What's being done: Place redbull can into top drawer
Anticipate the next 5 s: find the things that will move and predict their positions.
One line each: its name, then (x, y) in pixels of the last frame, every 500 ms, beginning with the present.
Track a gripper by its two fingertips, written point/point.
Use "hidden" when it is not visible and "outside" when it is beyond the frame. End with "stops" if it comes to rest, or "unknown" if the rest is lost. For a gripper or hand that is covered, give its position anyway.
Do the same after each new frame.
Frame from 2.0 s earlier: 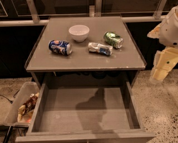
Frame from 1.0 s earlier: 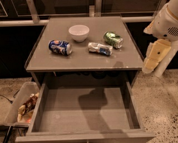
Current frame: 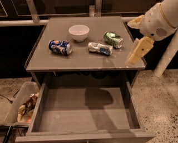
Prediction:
robot gripper: (128, 64)/(128, 24) (112, 58)/(113, 20) (105, 57)/(105, 20) (102, 58)/(103, 23) (98, 60)/(102, 29) (94, 60)/(98, 32) (91, 61)/(95, 34) (92, 62)/(96, 38) (92, 60)/(95, 42) (92, 57)/(94, 45) (92, 56)/(93, 46)

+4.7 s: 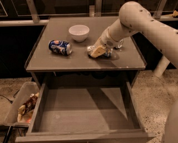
silver and blue Red Bull can: (100, 52) (99, 52) (102, 51) (105, 53) (110, 61) (114, 68) (112, 78) (107, 85) (102, 89) (96, 95) (91, 99)
robot gripper: (92, 56)/(93, 46) (92, 56)/(93, 46) (94, 56)/(95, 45) (97, 58)/(98, 47) (100, 65)/(102, 53) (103, 72)/(105, 59) (100, 82)/(103, 68) (96, 89)/(99, 75) (91, 93)/(95, 80) (85, 98)/(90, 86) (82, 101)/(87, 90)

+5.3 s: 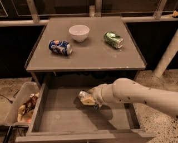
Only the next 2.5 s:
robot gripper: (81, 101)/(87, 91) (81, 103)/(87, 93) (80, 101)/(86, 92) (79, 103)/(89, 89) (78, 106)/(92, 86) (77, 107)/(93, 85)

